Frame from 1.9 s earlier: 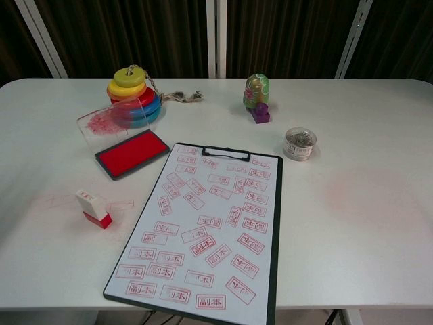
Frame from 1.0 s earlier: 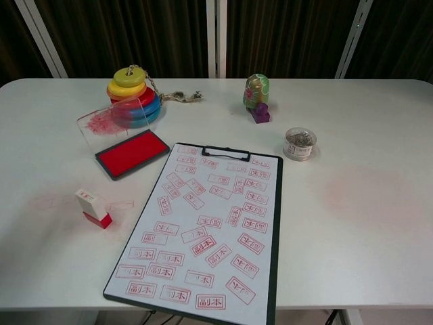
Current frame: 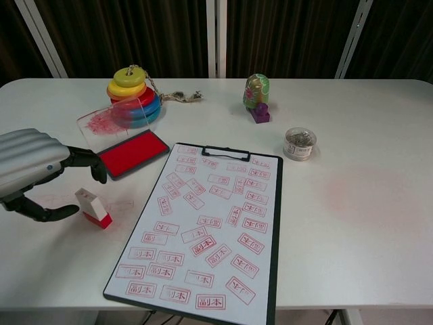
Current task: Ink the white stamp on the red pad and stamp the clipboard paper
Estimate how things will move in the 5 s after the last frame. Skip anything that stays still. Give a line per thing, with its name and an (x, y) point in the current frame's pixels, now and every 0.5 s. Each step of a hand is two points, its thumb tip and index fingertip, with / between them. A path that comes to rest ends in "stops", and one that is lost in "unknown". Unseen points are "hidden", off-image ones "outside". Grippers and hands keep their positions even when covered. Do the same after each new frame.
white stamp with red base: (94, 209) (94, 208) (94, 207) (96, 191) (116, 146) (127, 139) (132, 137) (131, 139) (139, 133) (169, 149) (203, 174)
silver and black robot hand: (78, 208)/(104, 181) (87, 210)/(102, 195) (92, 208)/(101, 197) (96, 191)/(102, 179) (115, 143)/(120, 131) (128, 136)/(131, 125) (135, 134)/(137, 125) (134, 138)/(136, 128) (140, 131)/(143, 122) (170, 148)/(174, 137) (204, 175)/(209, 162)

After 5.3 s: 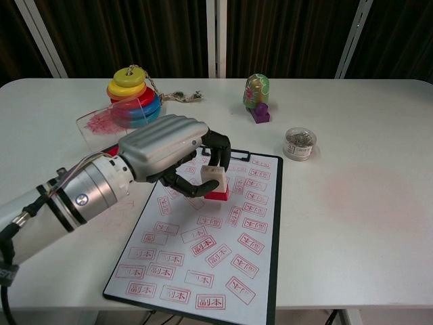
white stamp with red base: (215, 183) (216, 189) (216, 192) (216, 194) (214, 193) (215, 179) (181, 150) (103, 148) (64, 168) (57, 179) (55, 185)
silver and black robot hand: (218, 183)/(222, 171) (219, 189)/(224, 178) (219, 194)/(224, 182) (220, 196)/(225, 184) (217, 196)/(223, 183) (219, 182)/(223, 169) (184, 151)/(188, 138) (104, 149)/(108, 135) (64, 168)/(68, 156) (57, 180)/(61, 168) (56, 186)/(60, 173)

